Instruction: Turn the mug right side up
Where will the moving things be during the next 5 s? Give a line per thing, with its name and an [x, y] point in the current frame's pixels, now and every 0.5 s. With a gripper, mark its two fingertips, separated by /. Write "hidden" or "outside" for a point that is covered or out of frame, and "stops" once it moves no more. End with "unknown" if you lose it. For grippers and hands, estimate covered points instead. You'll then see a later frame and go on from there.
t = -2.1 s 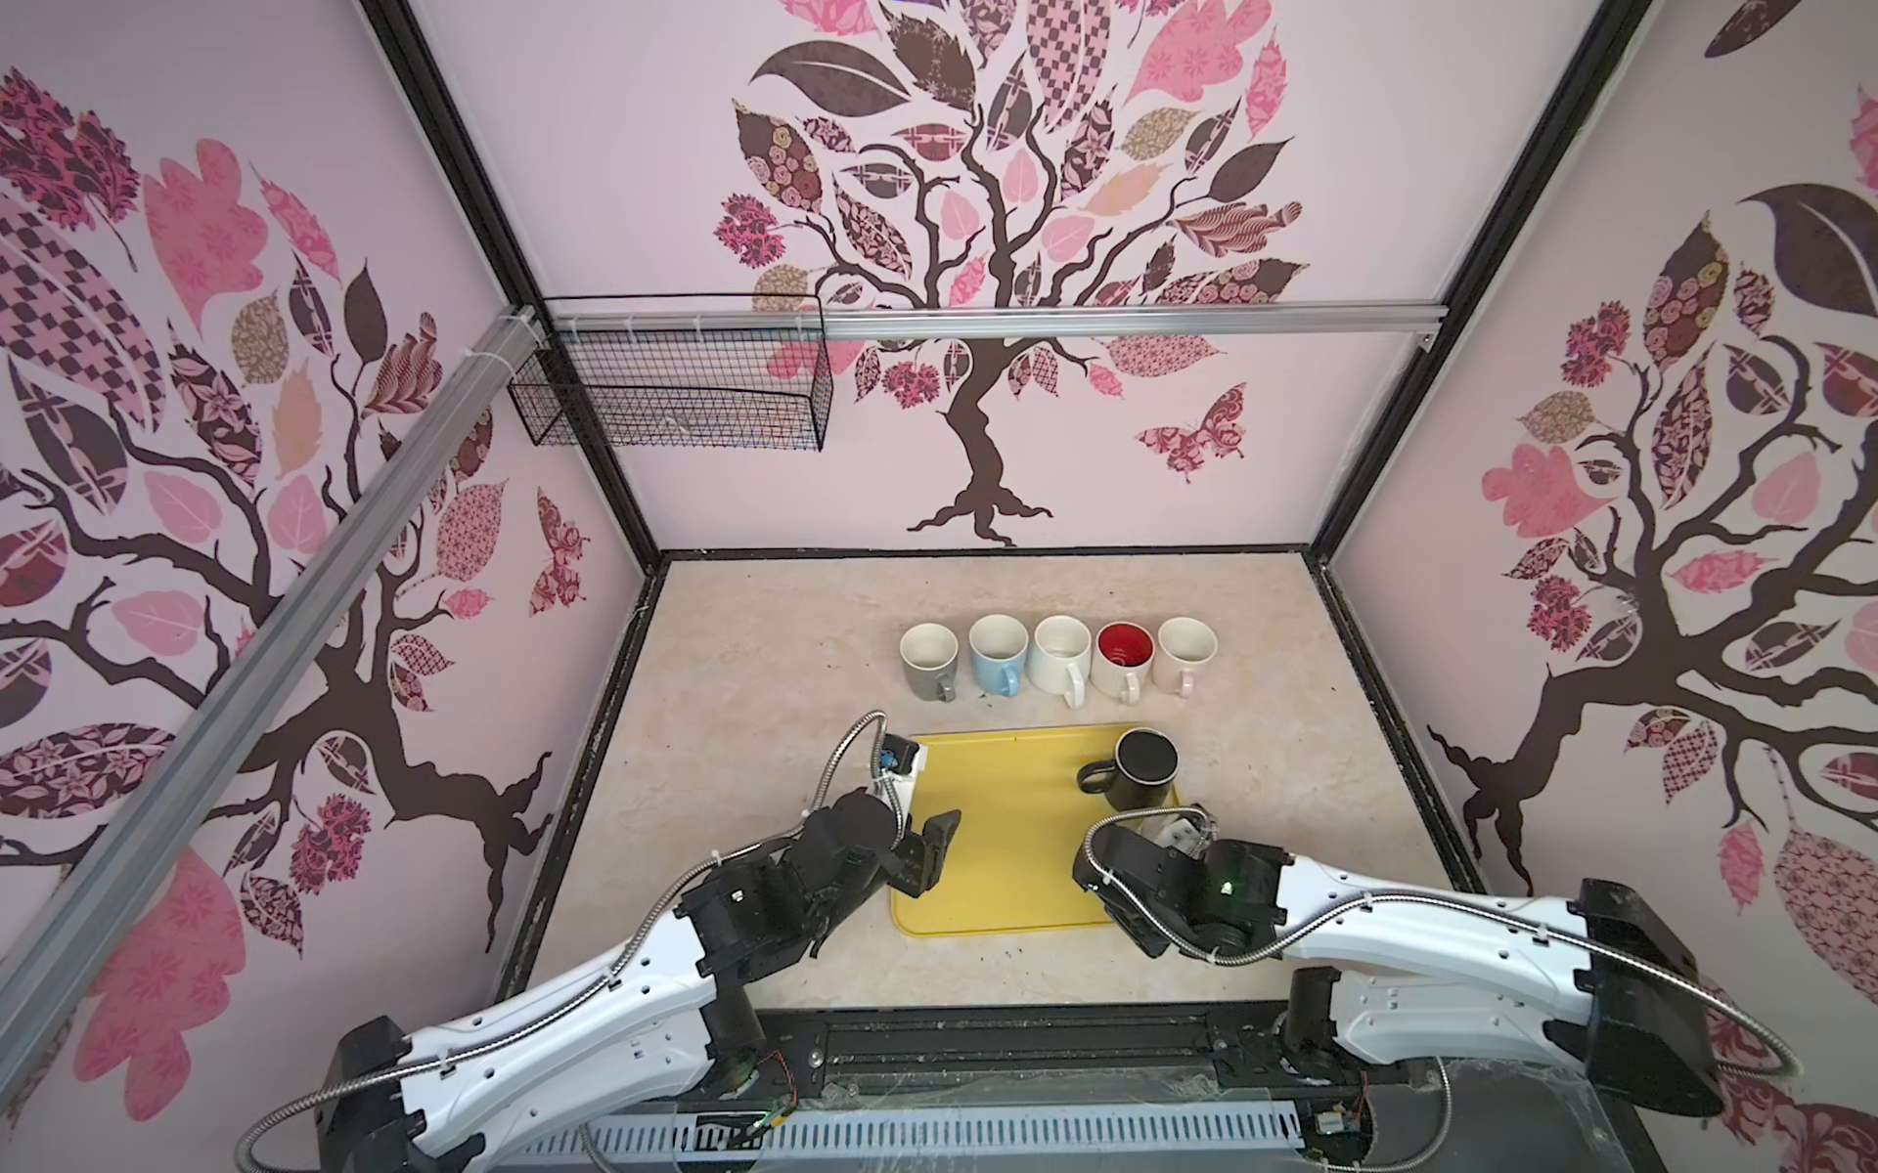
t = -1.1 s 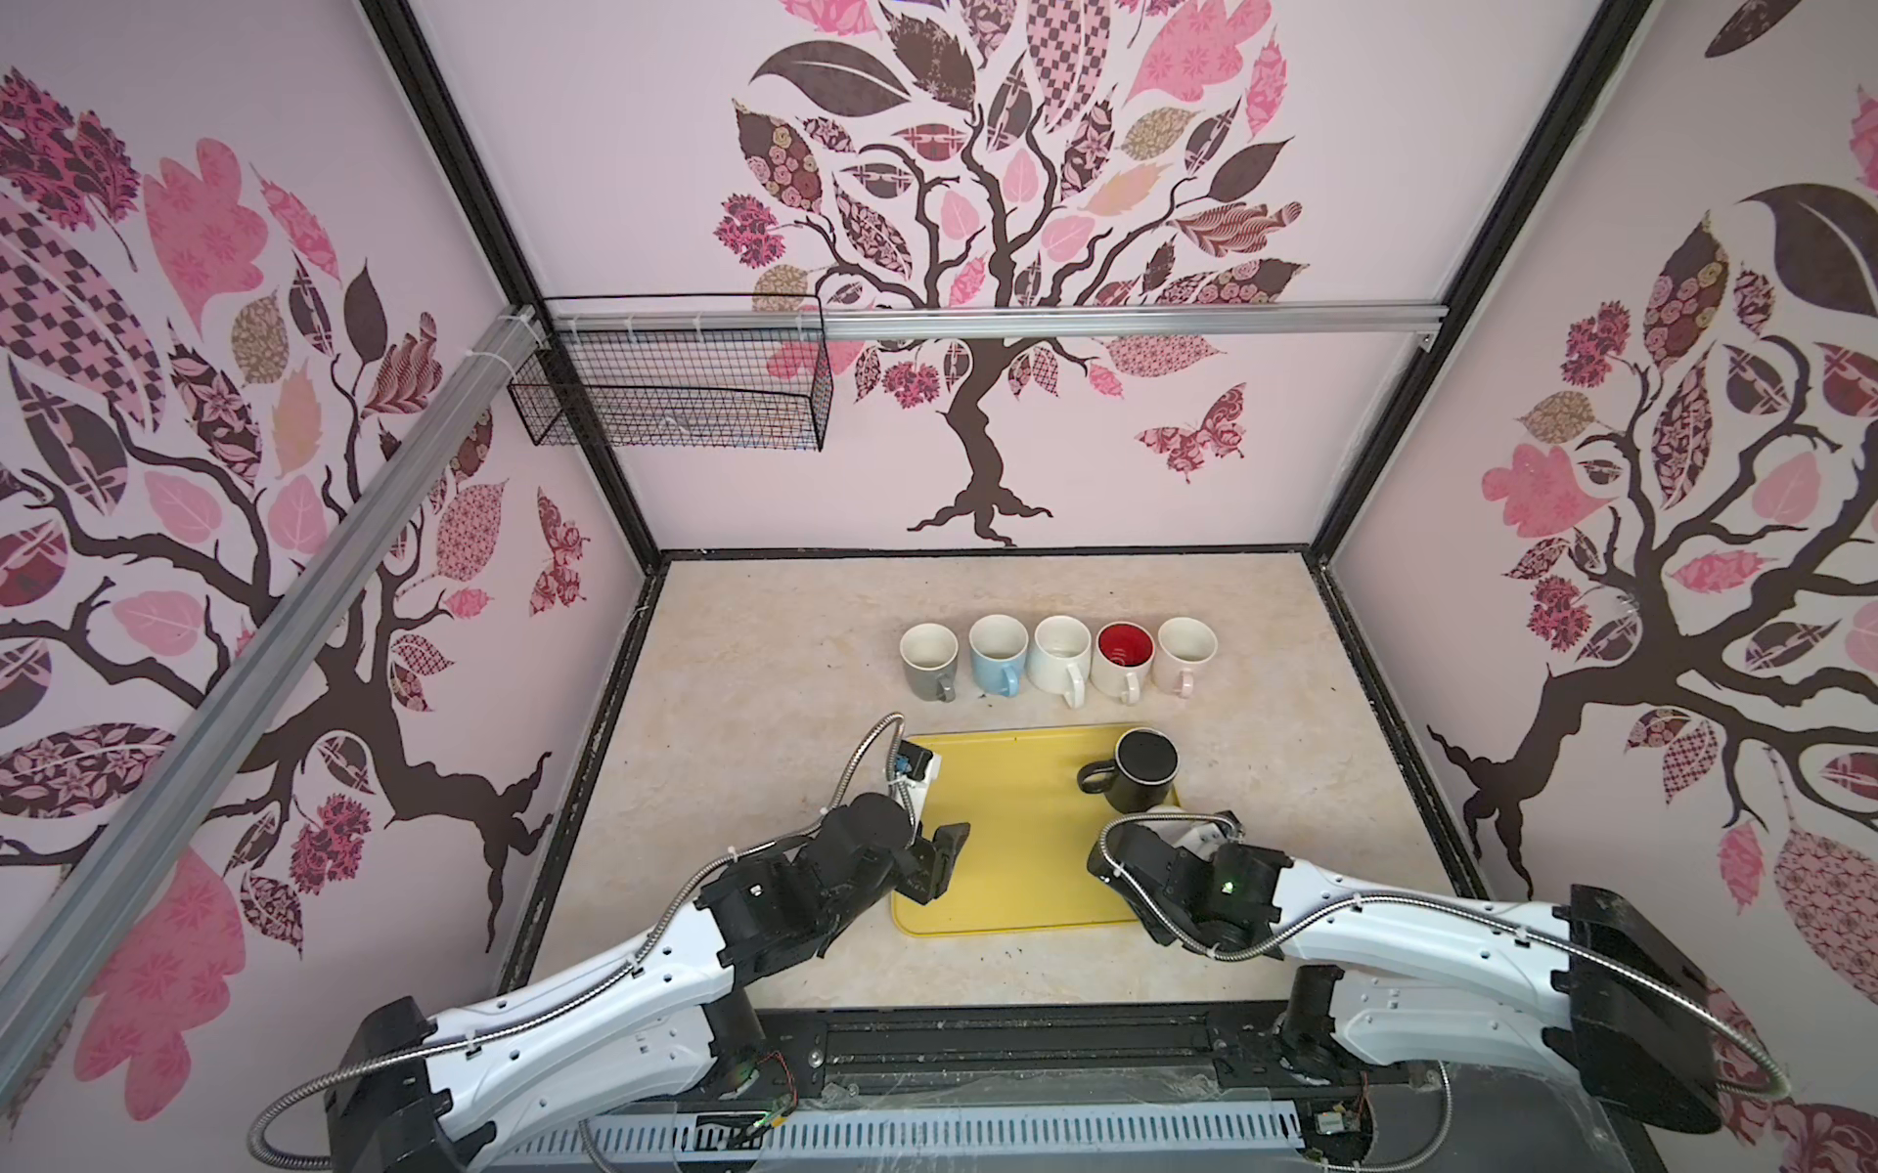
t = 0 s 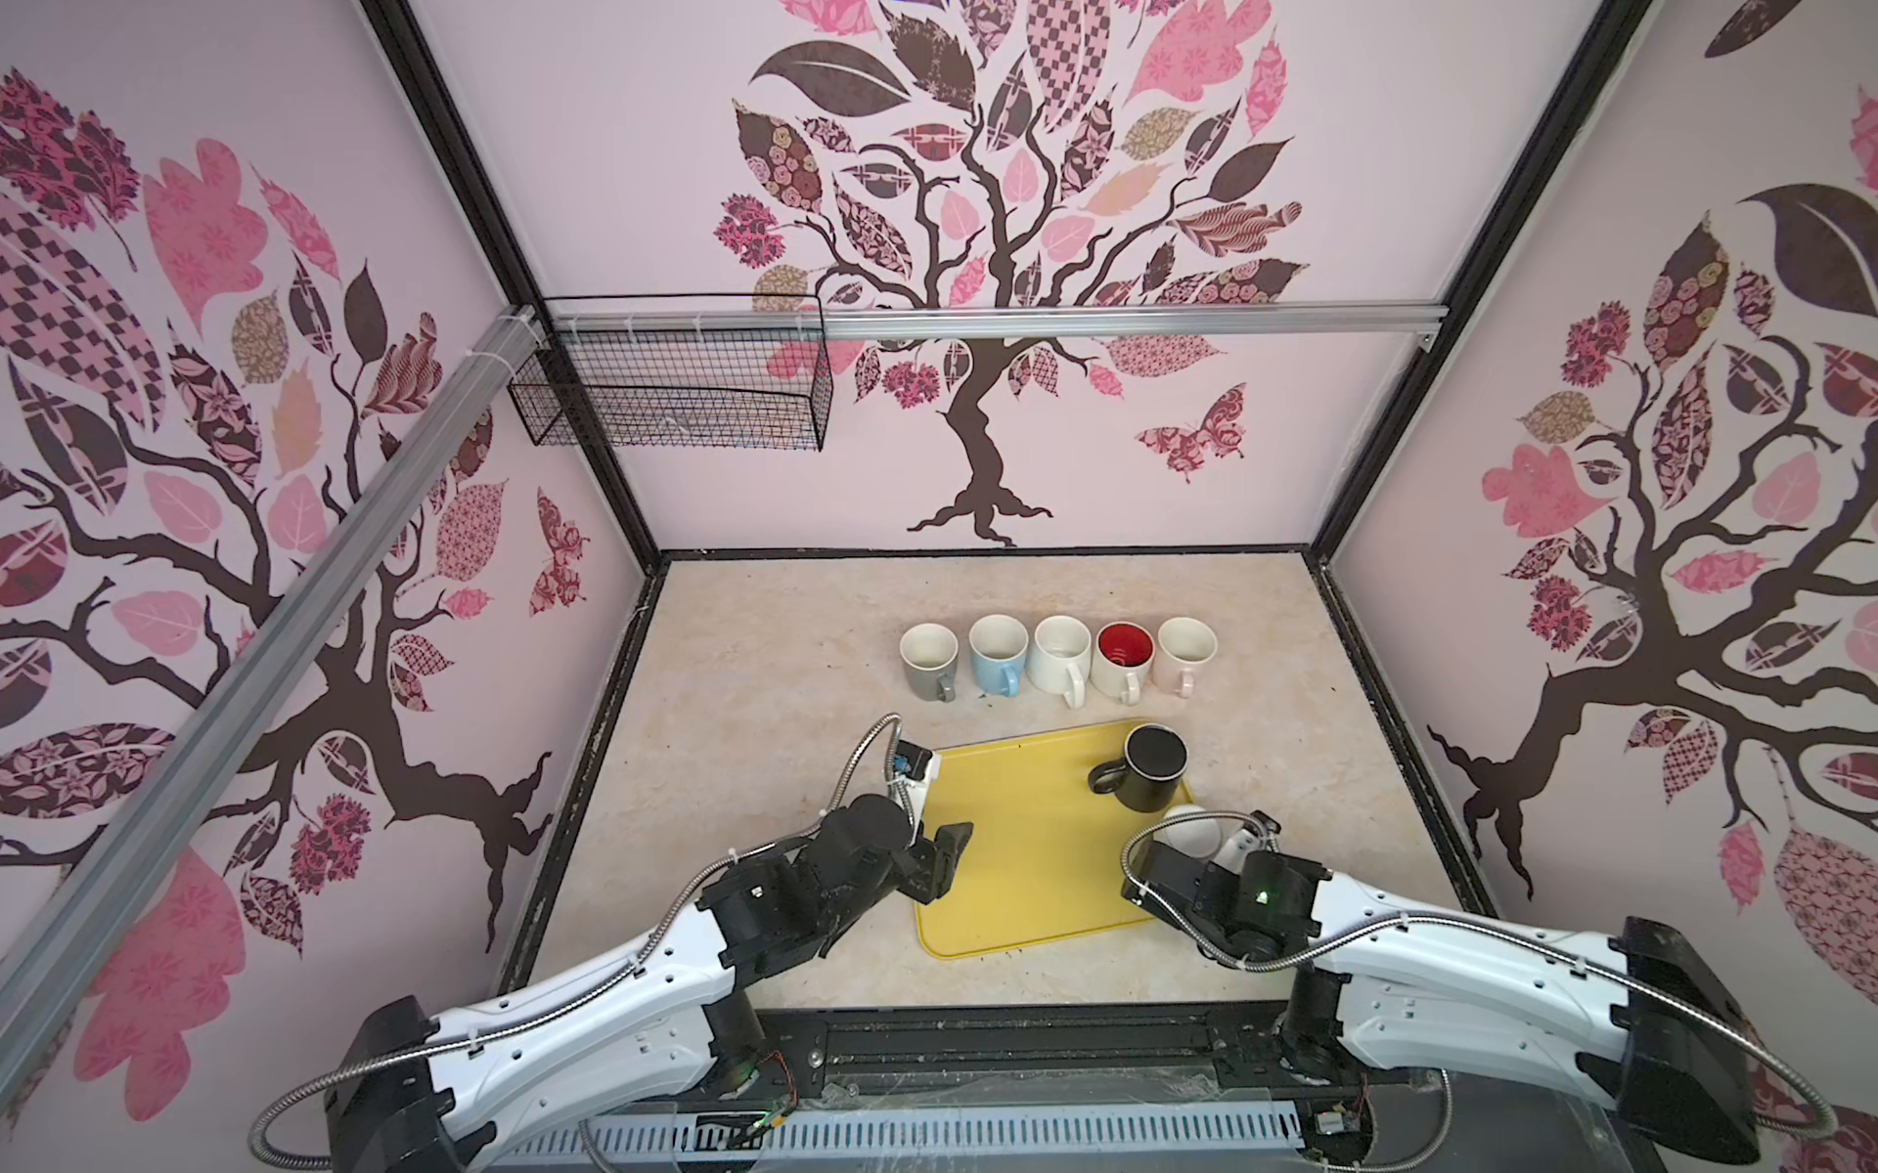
black and white mug: [1183, 853] [1183, 848] [1183, 845] [1183, 843] [1183, 839] [1159, 799] [1076, 768] [1012, 753] [986, 748] stops
left gripper: [974, 824]/[927, 804] [974, 828]/[927, 805] [974, 831]/[927, 808] [974, 831]/[927, 809] [976, 830]/[927, 809] [963, 825]/[915, 805] [934, 808]/[894, 794] [918, 806]/[891, 794] [939, 806]/[918, 792] stops
right gripper: [1133, 897]/[1133, 874] [1146, 903]/[1149, 878] [1154, 905]/[1160, 881] [1156, 899]/[1162, 884] [1156, 892]/[1162, 883] [1147, 854]/[1153, 847] [1081, 821]/[1087, 813] [1016, 806]/[1022, 797] [989, 801]/[995, 792] stops

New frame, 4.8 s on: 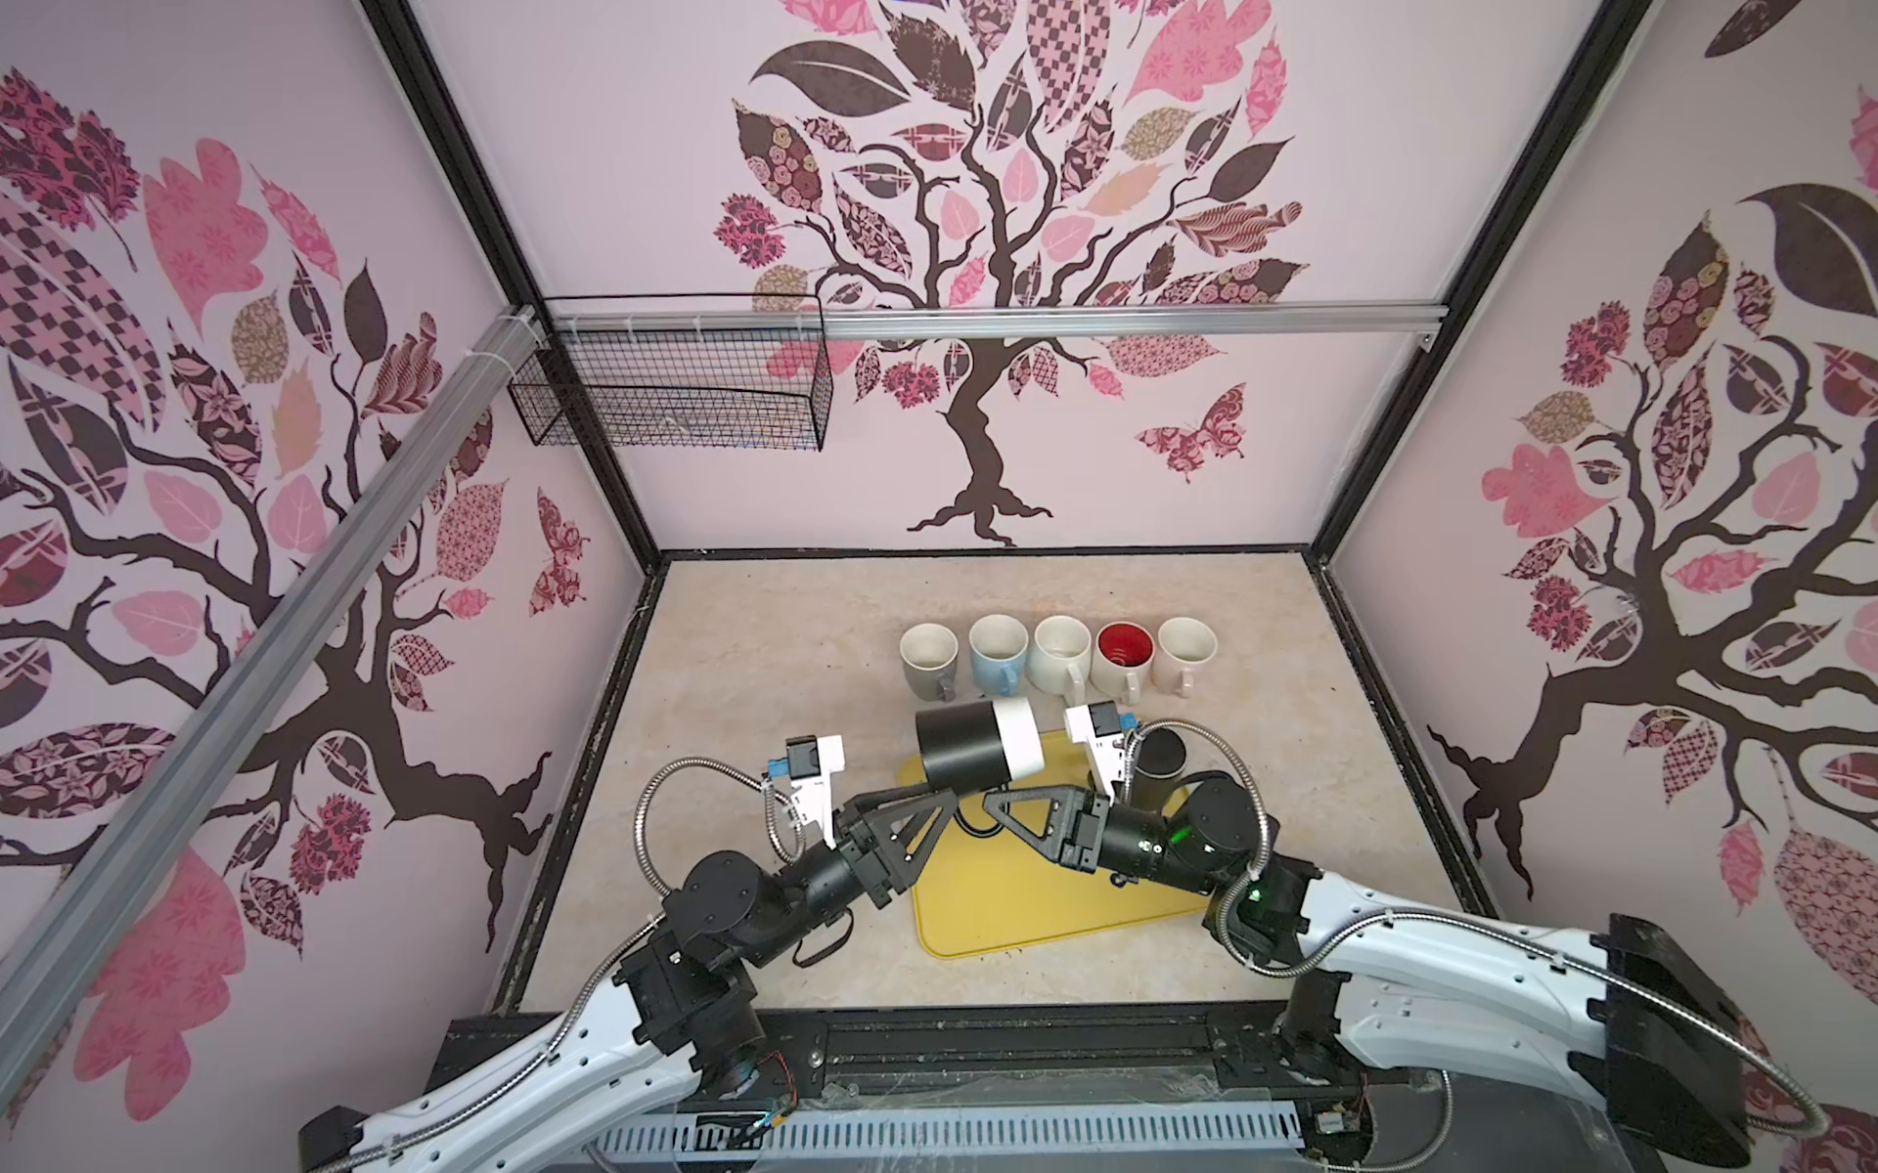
black and white mug: [980, 748] [994, 741] [973, 733] [968, 730] [962, 727] [956, 727] [950, 727] [948, 727] [923, 737] [860, 696] [827, 667]
left gripper: [957, 798]/[939, 786] [947, 801]/[930, 786] [961, 802]/[947, 788] [948, 791]/[939, 782] [948, 783]/[942, 777] [950, 783]/[944, 777] [947, 780]/[941, 774] [942, 780]/[936, 774] [921, 788]/[914, 782] [873, 741]/[864, 738] [836, 713]/[827, 710]
right gripper: [983, 801]/[989, 792] [995, 794]/[1001, 785] [976, 786]/[982, 777] [967, 785]/[973, 776] [959, 780]/[965, 771] [953, 780]/[959, 771] [947, 780]/[953, 771] [942, 783]/[951, 771] [941, 813]/[967, 796] [989, 816]/[1013, 801] [1014, 807]/[1043, 790]

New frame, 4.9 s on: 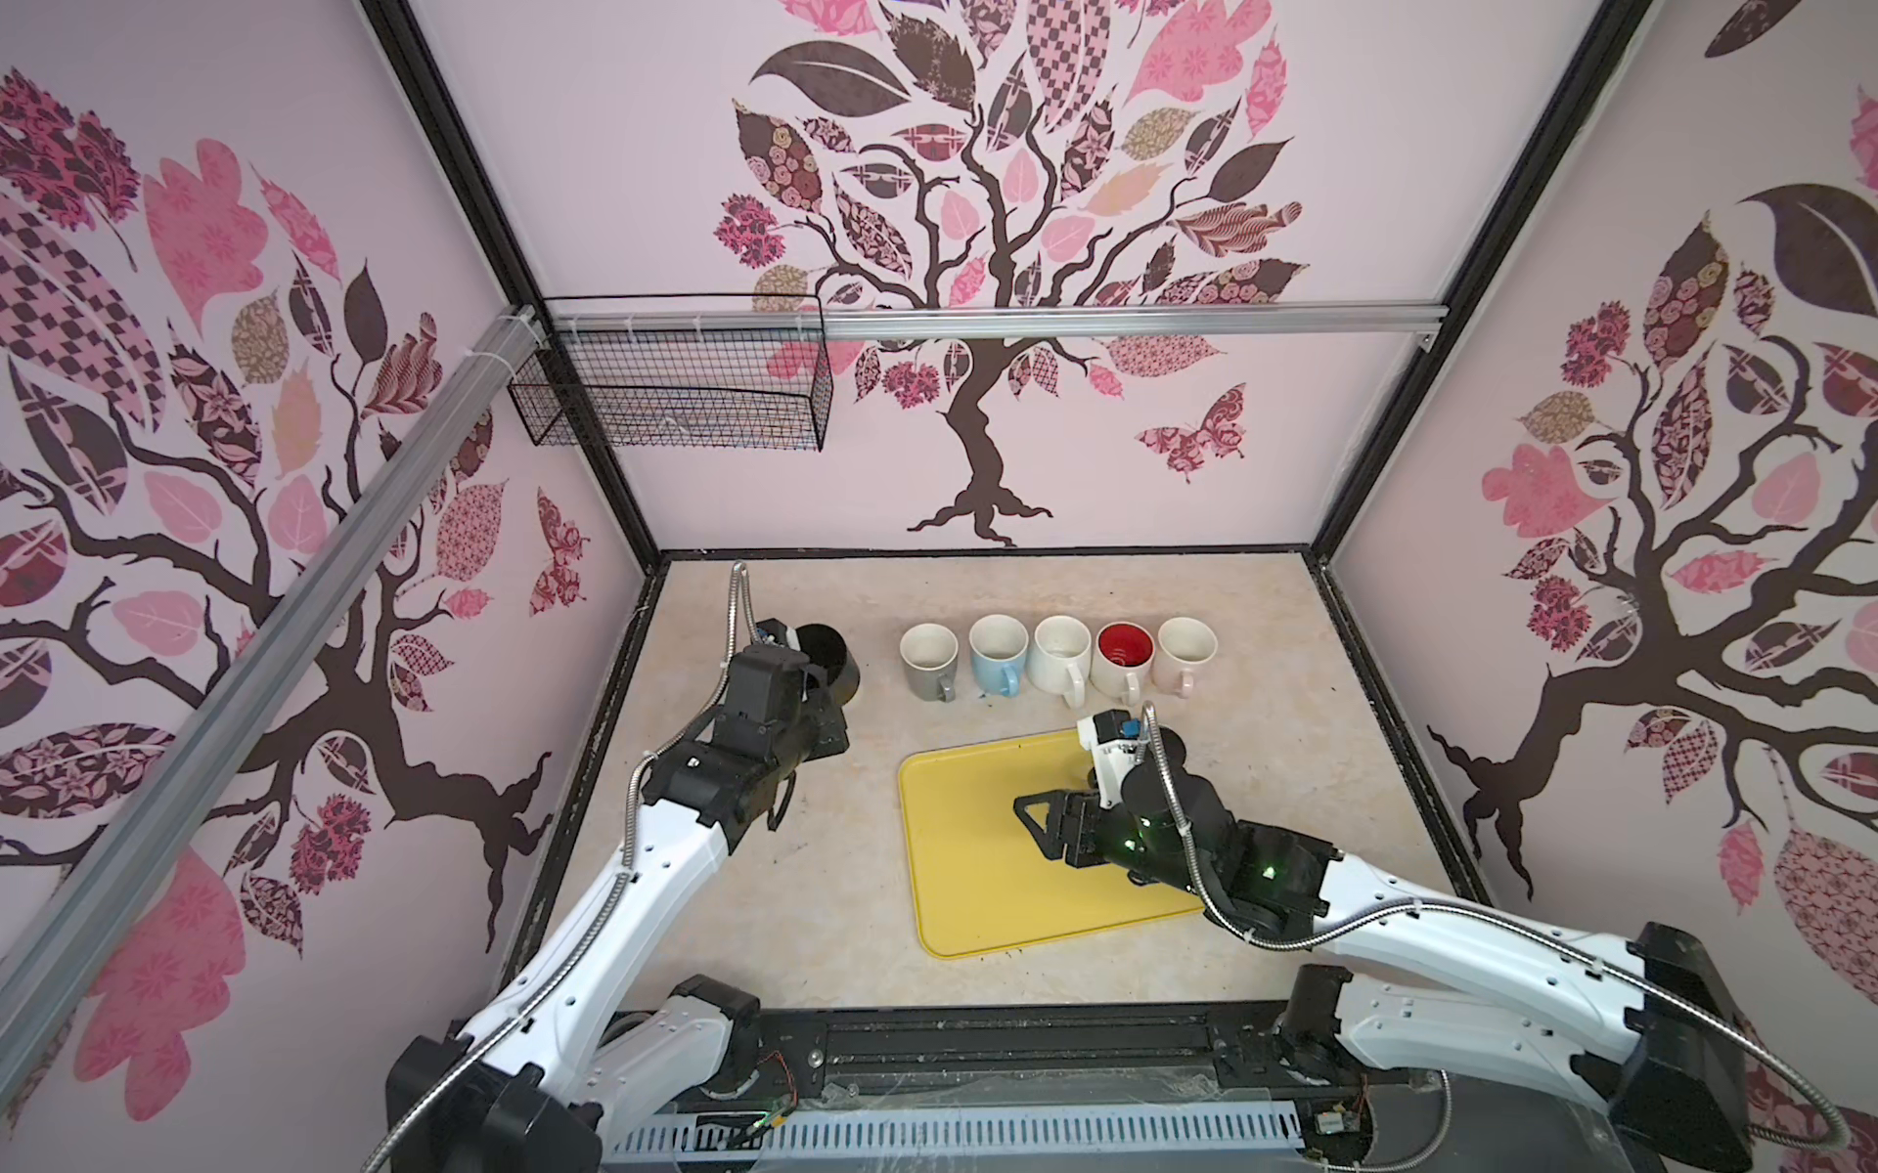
black and white mug: [825, 666] [836, 672] [847, 666] [856, 666] [871, 666] stops
left gripper: [833, 713]/[825, 710] [845, 713]/[836, 710] [853, 710]/[844, 707] [862, 709]/[853, 706] [876, 707]/[868, 704] [880, 707]/[869, 704] [884, 706]/[867, 702] [893, 700]/[857, 692] [898, 709]/[854, 695] [917, 732]/[873, 720] [910, 744]/[869, 730]
right gripper: [1012, 806]/[1042, 789] [1021, 809]/[1048, 795] [1029, 806]/[1058, 792] [1034, 806]/[1062, 792] [1036, 806]/[1062, 792] [1037, 805]/[1065, 790] [1041, 802]/[1070, 787] [1055, 794]/[1085, 775] [1075, 797]/[1089, 766] [1085, 787]/[1086, 754] [1072, 780]/[1069, 748]

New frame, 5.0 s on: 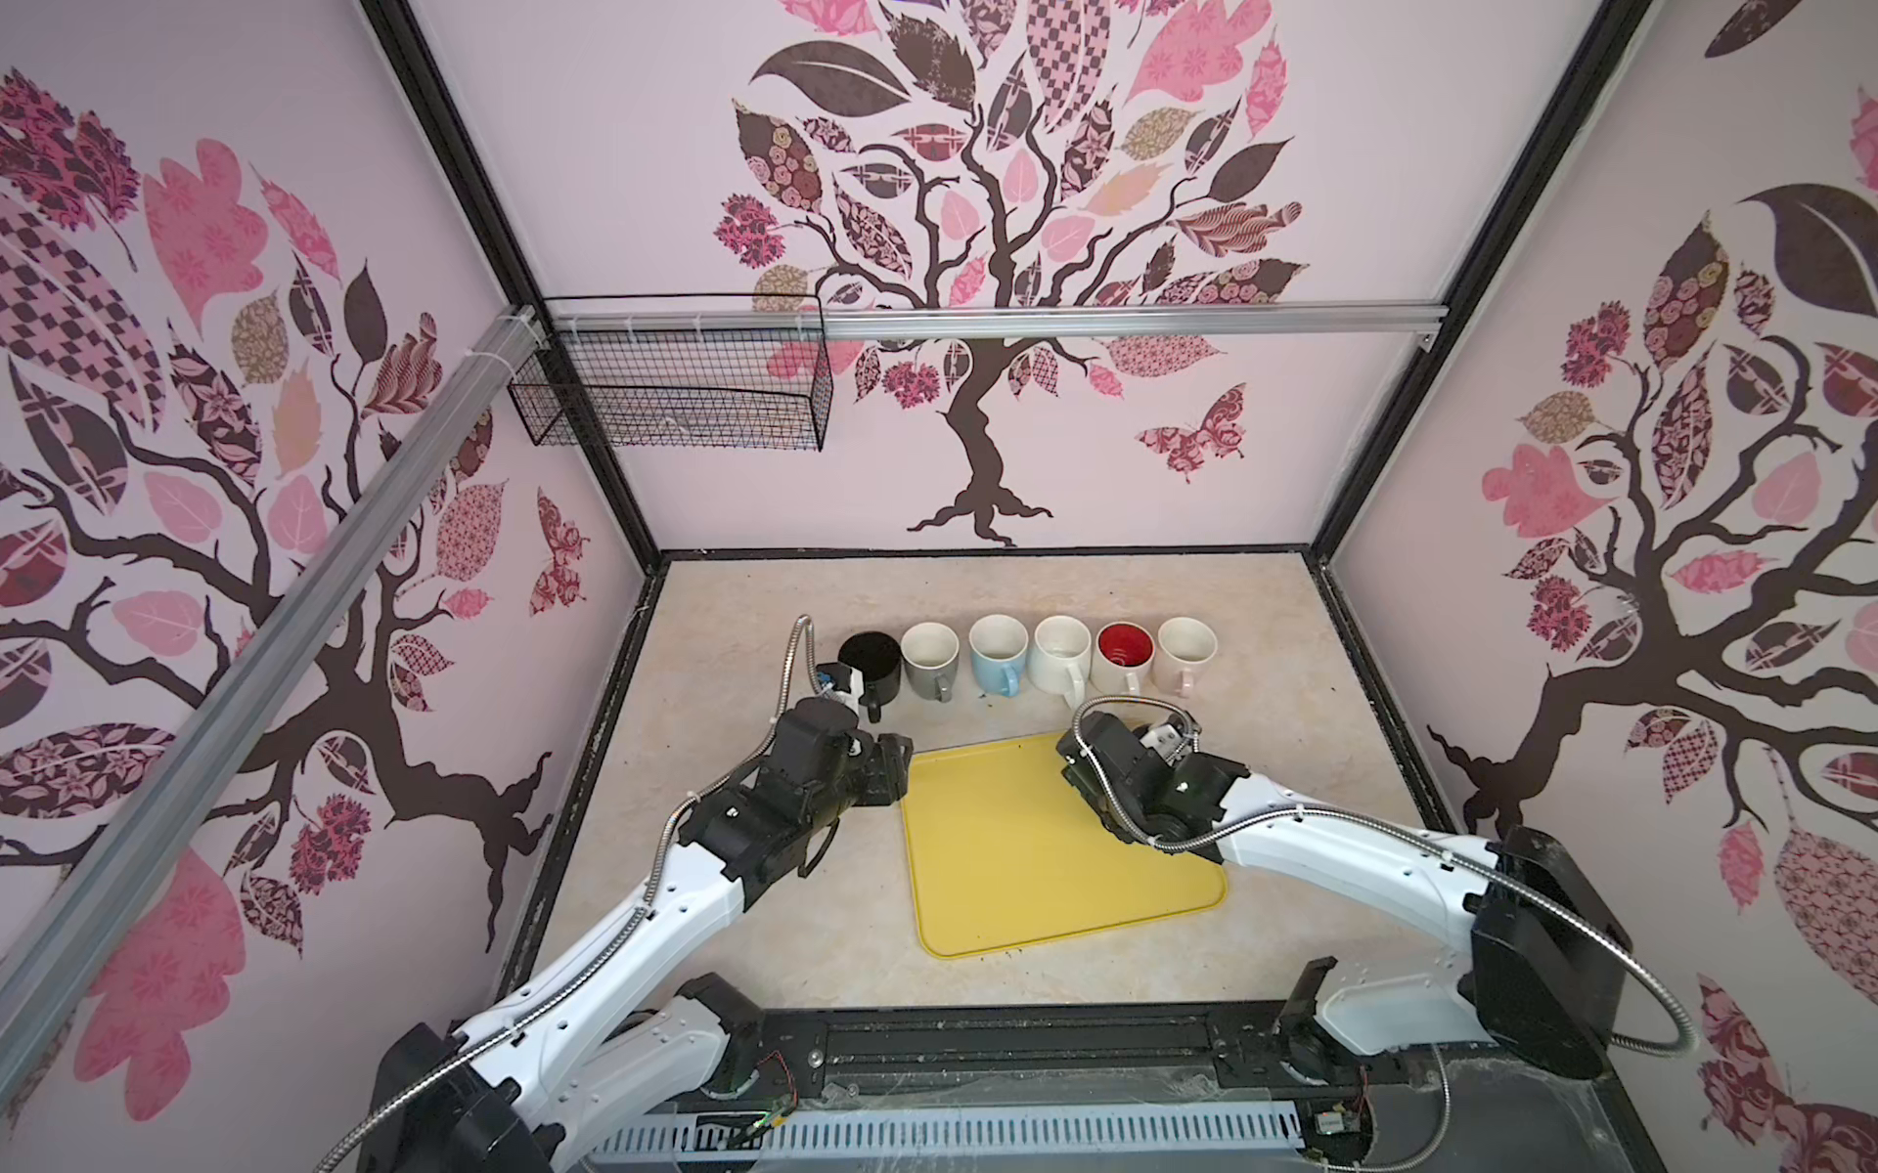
black mug: hidden hidden [1147, 768] [1147, 768] [1147, 768] [1147, 765] [1150, 755] [1131, 731] [1079, 710] [1047, 696] [1038, 693]
left gripper: [910, 745]/[869, 730] [913, 745]/[869, 730] [915, 745]/[871, 730] [918, 745]/[874, 730] [921, 745]/[874, 730] [921, 746]/[876, 731] [921, 750]/[880, 738] [931, 758]/[895, 751] [951, 761]/[923, 754] [964, 751]/[944, 743] [975, 746]/[957, 737]
right gripper: [1071, 780]/[1068, 748] [1077, 780]/[1077, 748] [1092, 792]/[1092, 758] [1106, 804]/[1106, 769] [1114, 806]/[1116, 785] [1112, 806]/[1118, 796] [1127, 798]/[1133, 791] [1128, 777]/[1134, 771] [1079, 755]/[1085, 748] [1053, 743]/[1059, 735] [1044, 740]/[1049, 731]

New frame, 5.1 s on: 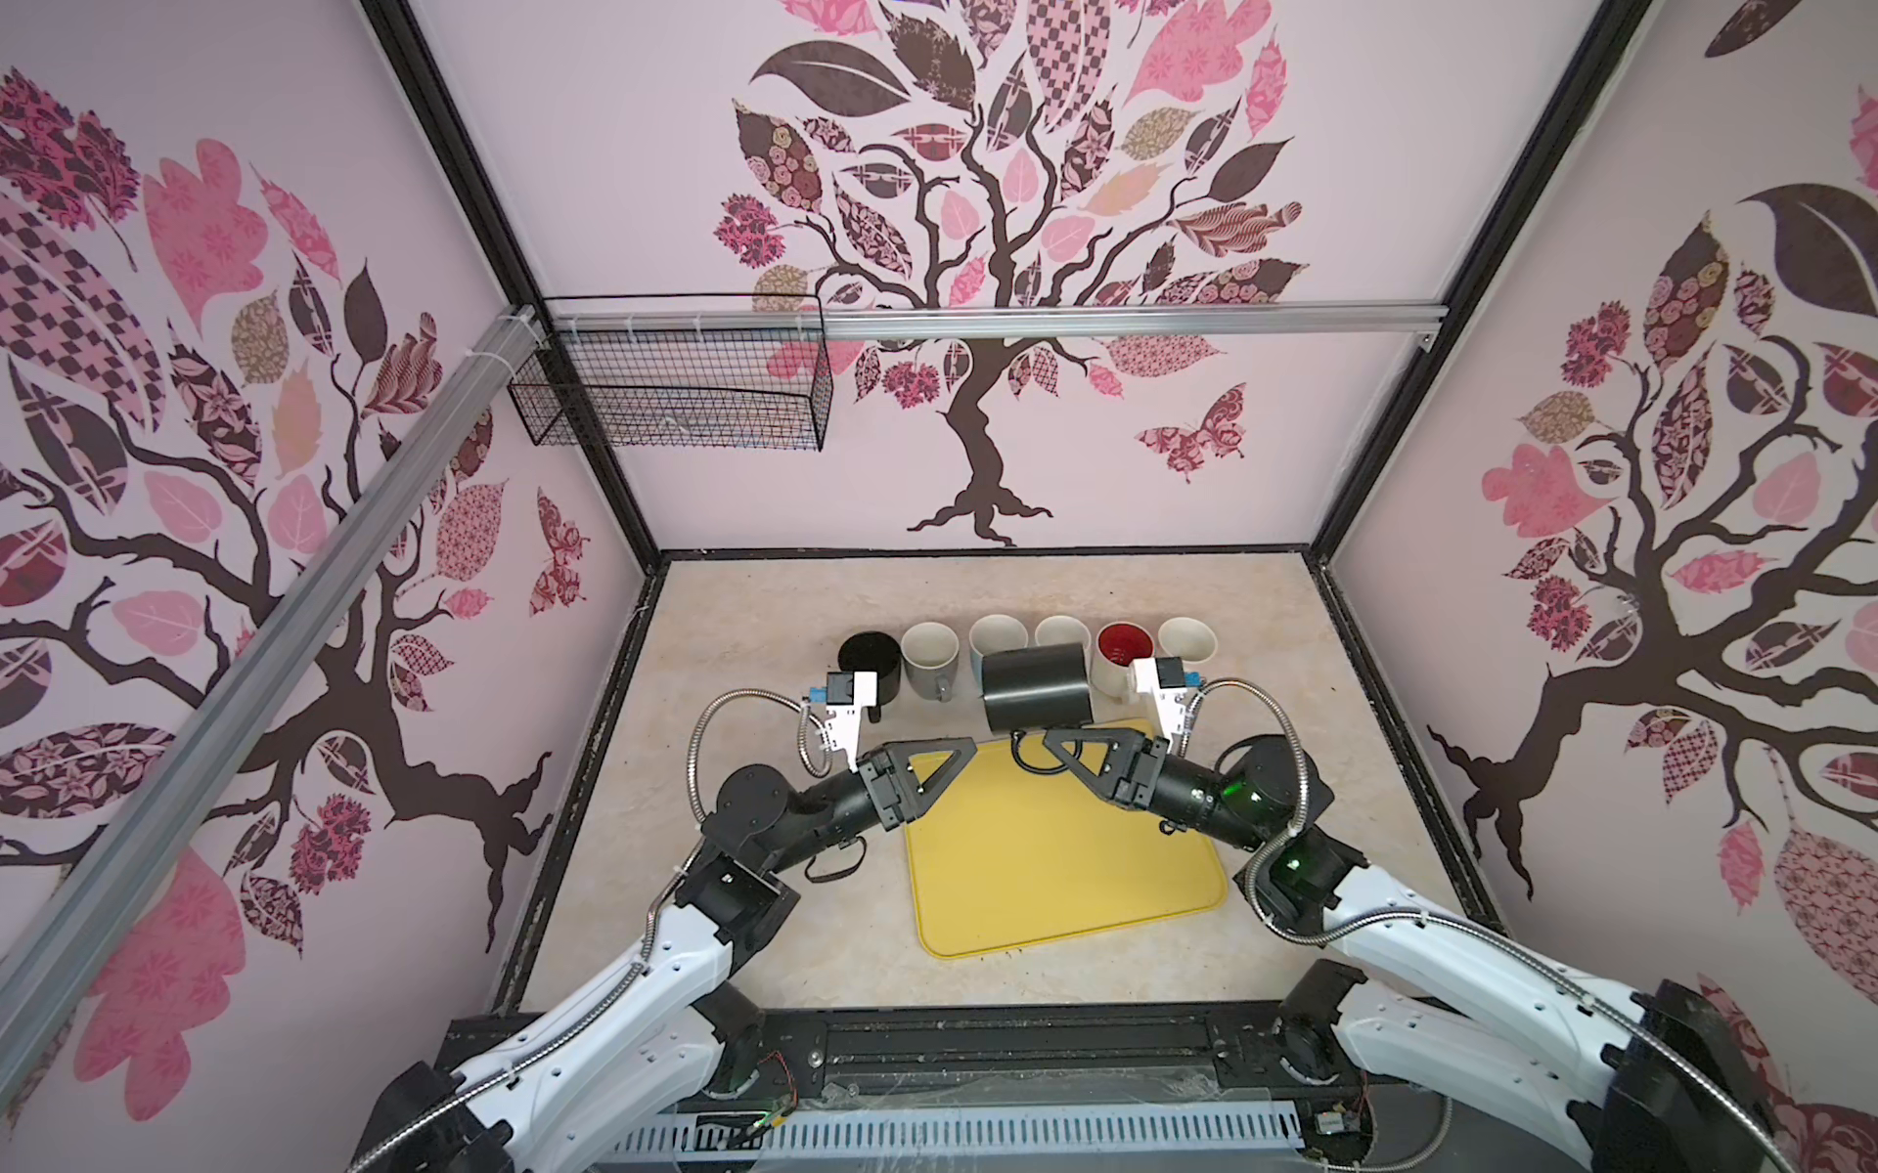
black mug: [1036, 692] [1001, 710] [1024, 674] [1002, 674] [988, 682] [975, 691] [965, 697] [960, 693] [941, 696] [895, 683] [848, 666]
left gripper: [977, 745]/[959, 736] [977, 742]/[962, 733] [965, 751]/[951, 742] [973, 753]/[958, 744] [974, 751]/[960, 742] [974, 748]/[962, 739] [974, 744]/[963, 735] [968, 740]/[963, 734] [948, 739]/[942, 734] [904, 725]/[898, 722] [848, 716]/[839, 713]
right gripper: [1042, 739]/[1048, 730] [1009, 757]/[1015, 748] [1027, 724]/[1033, 716] [1008, 724]/[1013, 716] [995, 730]/[1001, 722] [985, 737]/[991, 730] [976, 741]/[982, 735] [970, 742]/[978, 732] [970, 758]/[989, 744] [994, 776]/[1018, 763] [1021, 783]/[1047, 768]

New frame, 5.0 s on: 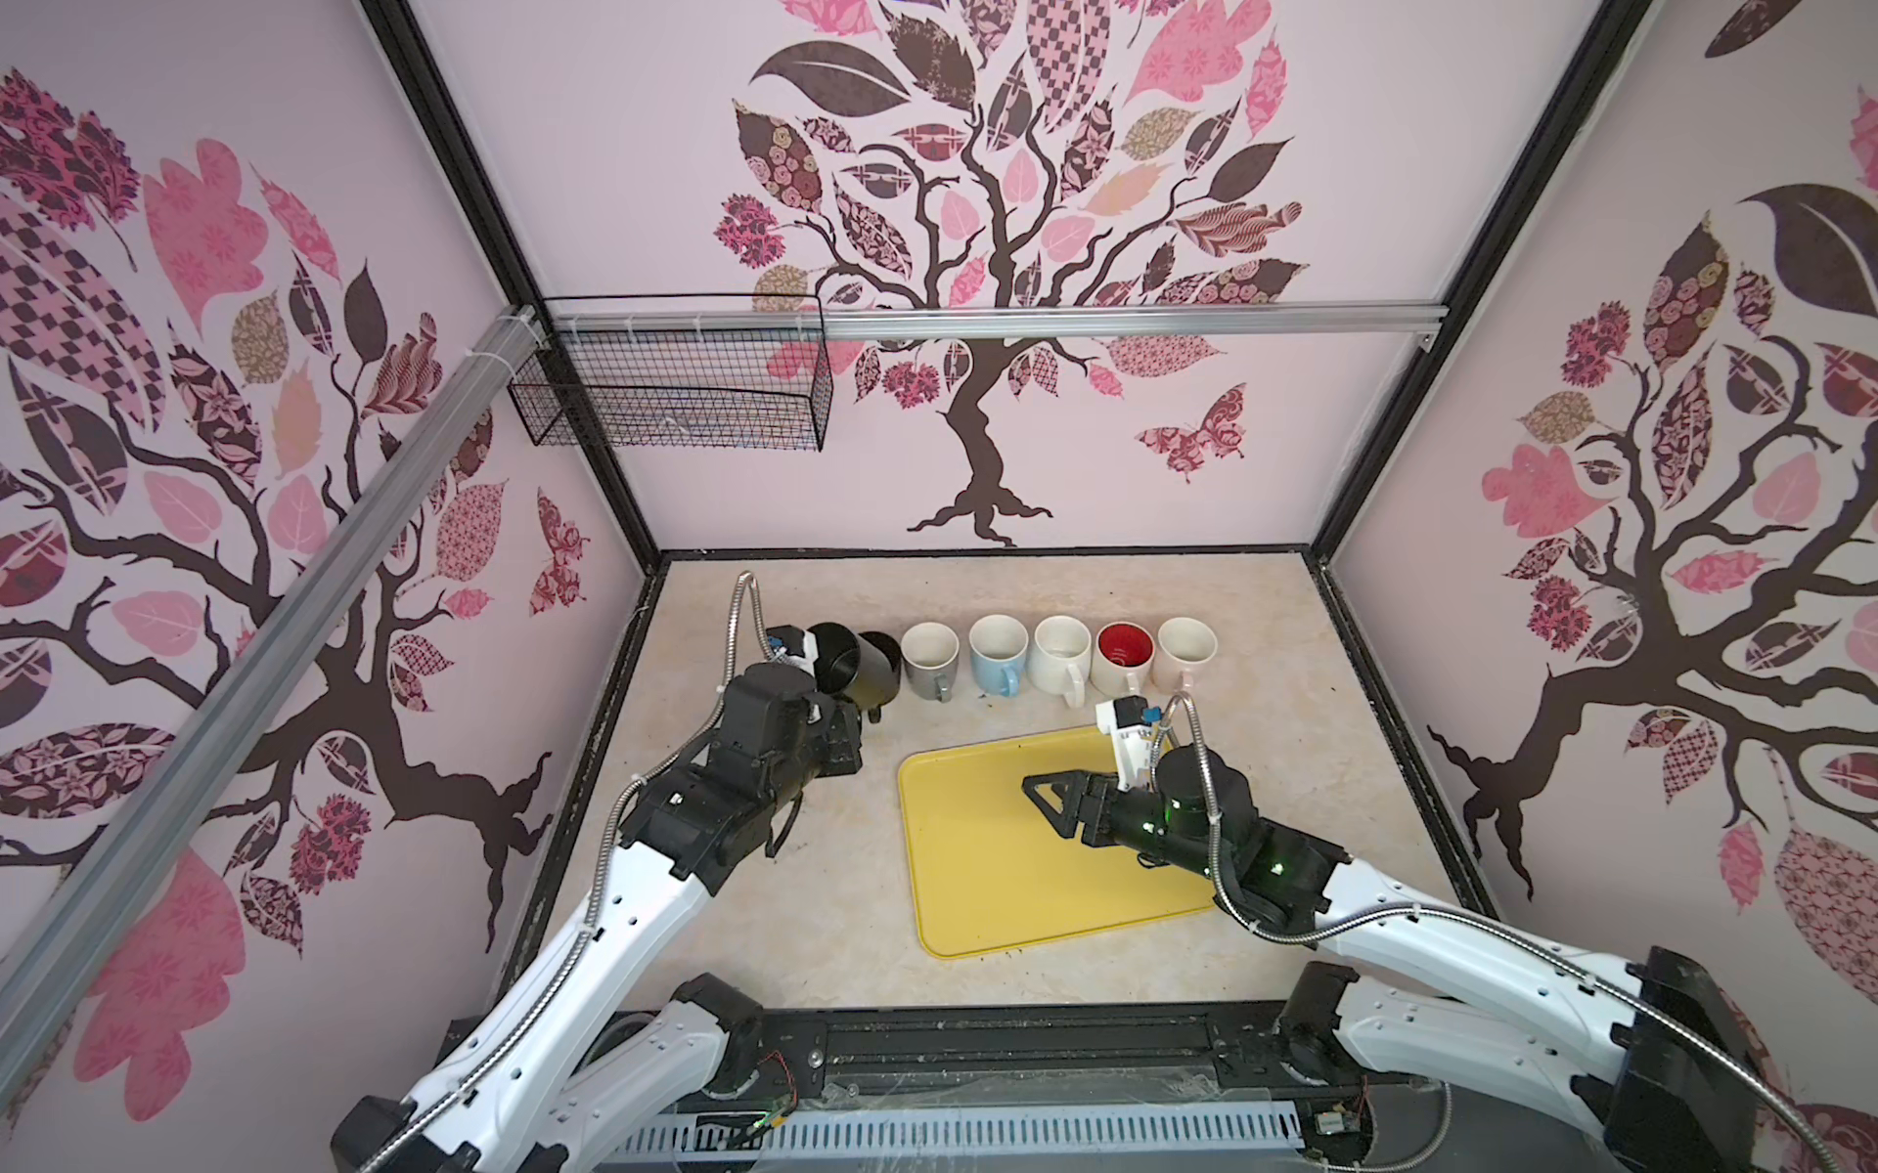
black mug: [848, 666] [799, 671] [804, 669] stops
left gripper: [848, 716]/[839, 713] [809, 718]/[800, 715] [813, 716]/[804, 713] [813, 716]/[804, 713] [819, 718]/[810, 716] [822, 718]/[813, 716] [825, 718]/[816, 716] [834, 718]/[806, 713] [836, 712]/[795, 704] [819, 718]/[759, 713] [801, 736]/[713, 739]
right gripper: [1021, 783]/[1048, 768] [1026, 788]/[1052, 773] [1033, 792]/[1059, 777] [1039, 792]/[1062, 777] [1039, 792]/[1062, 777] [1039, 792]/[1062, 777] [1039, 792]/[1062, 777] [1039, 792]/[1062, 777] [1041, 787]/[1067, 773] [1053, 755]/[1086, 743] [1068, 733]/[1106, 724]

